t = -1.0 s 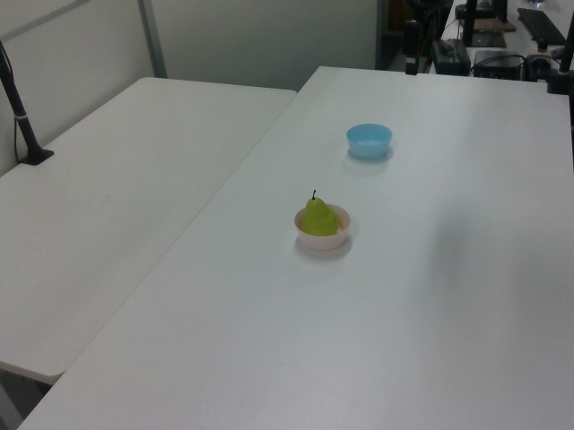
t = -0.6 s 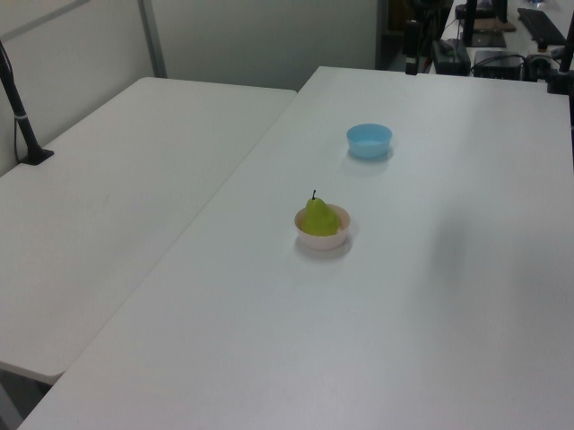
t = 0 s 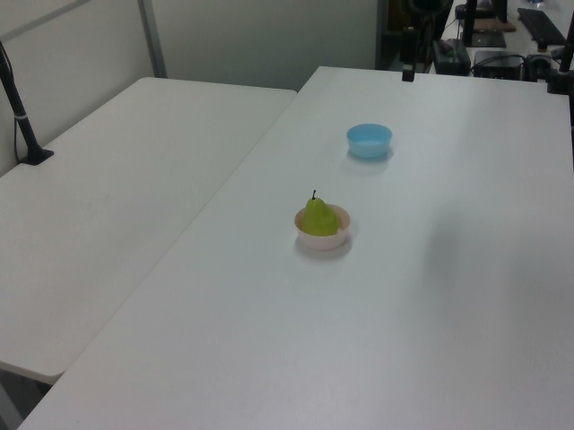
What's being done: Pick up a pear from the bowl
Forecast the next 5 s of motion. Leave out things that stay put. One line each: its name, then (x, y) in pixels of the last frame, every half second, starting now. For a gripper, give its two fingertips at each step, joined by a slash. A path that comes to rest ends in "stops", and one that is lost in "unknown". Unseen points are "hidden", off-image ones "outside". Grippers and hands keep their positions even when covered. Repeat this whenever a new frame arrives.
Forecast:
green pear: (319, 220) (319, 220) (319, 220) (319, 220) (319, 220) (319, 220) (319, 220) (319, 214) (318, 198) (327, 167) (334, 153)
gripper: (420, 63)/(408, 80) (389, 94)/(380, 112) (362, 140)/(356, 162) (342, 175)/(336, 198) (332, 200)/(327, 223) (327, 209)/(322, 230) (323, 215)/(319, 236) (322, 217)/(319, 235) (321, 197)/(316, 214) (332, 167)/(325, 183) (340, 151)/(332, 166)

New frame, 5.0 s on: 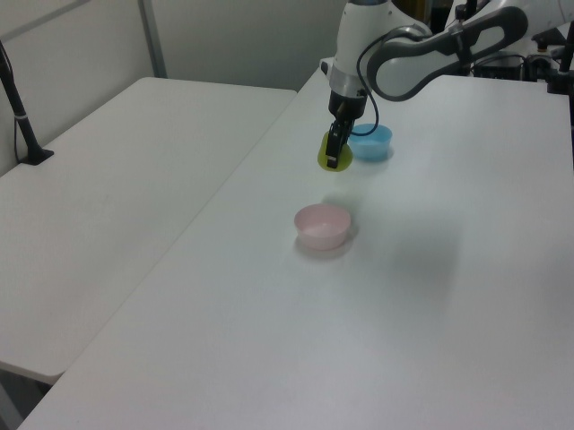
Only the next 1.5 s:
green pear: (335, 152) (333, 172) (333, 180) (333, 179)
gripper: (340, 152)/(332, 167) (337, 176)/(330, 192) (339, 169)/(329, 190) (359, 123)/(347, 144)

